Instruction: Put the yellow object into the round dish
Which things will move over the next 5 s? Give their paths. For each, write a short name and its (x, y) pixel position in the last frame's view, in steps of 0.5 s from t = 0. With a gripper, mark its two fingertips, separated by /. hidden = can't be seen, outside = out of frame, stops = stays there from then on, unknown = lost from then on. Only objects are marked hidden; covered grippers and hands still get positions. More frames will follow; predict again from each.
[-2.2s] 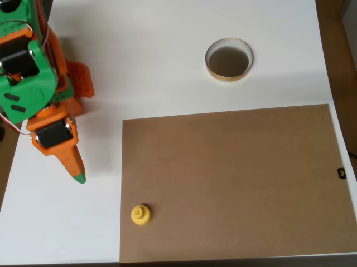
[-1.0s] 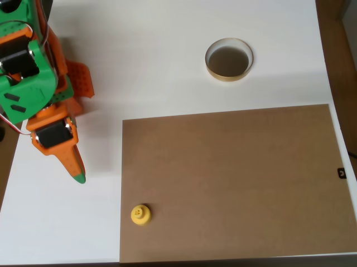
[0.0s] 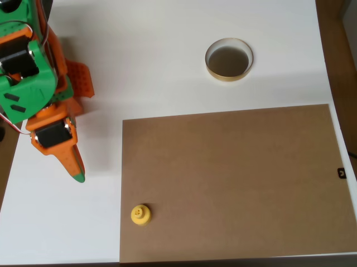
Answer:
gripper: (83, 179)/(83, 180) (83, 178)/(83, 179) (83, 178)/(83, 179) (81, 178)/(81, 178) (76, 181)/(78, 188) (92, 181)/(97, 191) (107, 174)/(120, 188) (114, 183)/(133, 206) (125, 185)/(152, 215) (131, 194)/(155, 222) (129, 201)/(151, 228)

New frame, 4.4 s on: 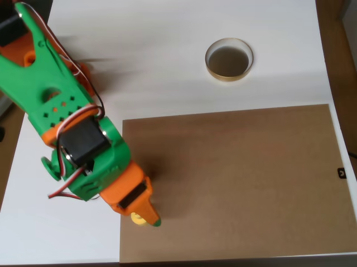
yellow cylindrical piece: (141, 215) hidden hidden hidden hidden (138, 201) (141, 185) (146, 158) (170, 101) (172, 71) (187, 57)
gripper: (131, 193)/(155, 220) (130, 198)/(152, 225) (131, 204)/(152, 230) (134, 203)/(147, 220) (134, 207)/(141, 217) (133, 203)/(141, 212) (137, 184)/(146, 192) (143, 156)/(154, 160) (165, 103)/(176, 103) (165, 77)/(176, 74) (183, 62)/(193, 58)

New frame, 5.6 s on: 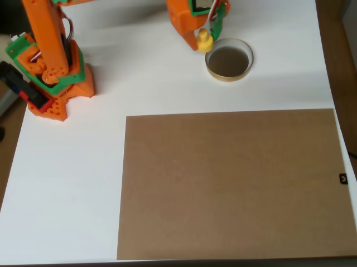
yellow cylindrical piece: (205, 42) (215, 45) (225, 48) (227, 53) (225, 58) stops
gripper: (198, 49)/(208, 44) (211, 53)/(220, 48) (219, 55)/(228, 50) (220, 57)/(231, 52) (214, 58)/(239, 45) (193, 45)/(219, 29) (170, 57)/(202, 40) (153, 102)/(188, 95) (128, 147)/(157, 154) (114, 169)/(130, 181) (101, 184)/(110, 200)

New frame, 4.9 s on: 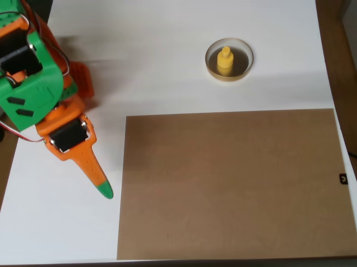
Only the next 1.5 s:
gripper: (103, 182)/(112, 198) (98, 185)/(104, 199) (91, 182)/(95, 194) (91, 181)/(95, 192)

